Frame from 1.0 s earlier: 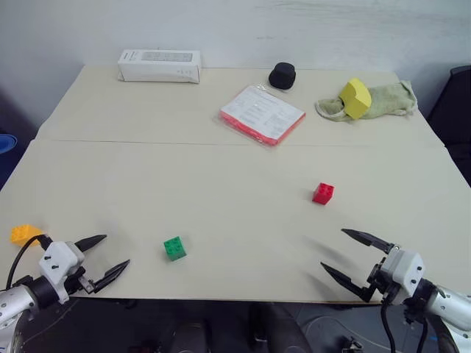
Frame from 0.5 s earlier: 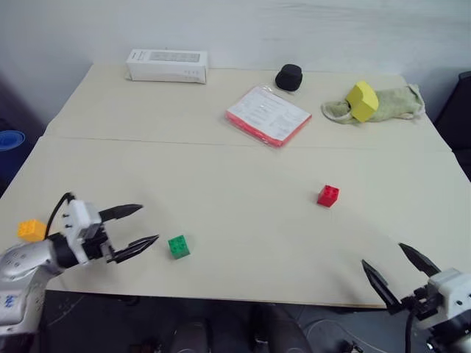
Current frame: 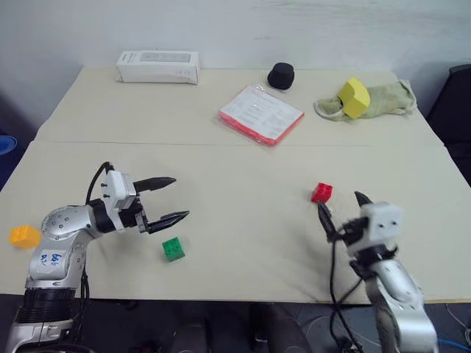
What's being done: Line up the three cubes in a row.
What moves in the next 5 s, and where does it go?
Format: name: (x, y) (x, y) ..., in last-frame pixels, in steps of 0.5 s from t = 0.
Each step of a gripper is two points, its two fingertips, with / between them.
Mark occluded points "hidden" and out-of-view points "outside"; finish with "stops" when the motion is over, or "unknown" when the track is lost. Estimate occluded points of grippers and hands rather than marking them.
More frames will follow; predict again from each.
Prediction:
red cube: (323, 193) (323, 193) (283, 208) (280, 230) stops
green cube: (174, 249) (174, 249) (174, 249) (174, 249) (174, 249) (174, 249) (179, 244) (226, 234) (237, 231) stops
left gripper: (177, 179)/(189, 211) (179, 183)/(194, 214) (175, 188)/(191, 218) (167, 193)/(183, 223) (115, 231)/(132, 258) (138, 234)/(151, 263) (174, 234)/(182, 252) (226, 224)/(230, 242) (236, 221)/(237, 240) (209, 219)/(213, 245) (109, 237)/(132, 258)
right gripper: (355, 191)/(319, 202) (330, 188)/(311, 185) (277, 199)/(271, 215) (269, 221)/(272, 240) (295, 218)/(294, 254) (301, 215)/(298, 258) (298, 213)/(295, 256) (305, 216)/(299, 257) (306, 218)/(297, 259) (305, 217)/(297, 258) (305, 211)/(296, 254)

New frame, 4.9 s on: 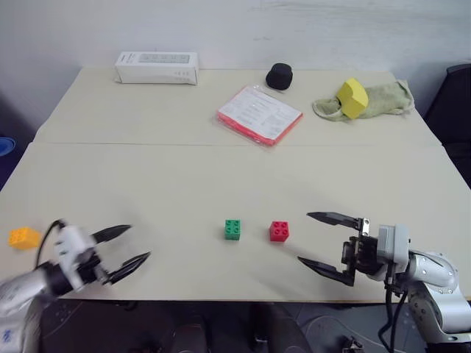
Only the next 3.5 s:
orange cube: (27, 235) (27, 235) (27, 235) (38, 234) (98, 231) (157, 227) (189, 229) (192, 229)
left gripper: (132, 226)/(151, 252) (32, 265)/(67, 269) (1, 247)/(31, 244) (20, 237)/(55, 226) (91, 229)/(111, 230) (162, 221)/(166, 234) (192, 216)/(190, 237) (180, 208)/(179, 234)
right gripper: (306, 214)/(297, 257) (303, 203)/(291, 247) (301, 201)/(290, 244) (302, 201)/(291, 243) (313, 205)/(301, 246) (324, 208)/(312, 248) (334, 208)/(321, 249) (340, 207)/(327, 250)

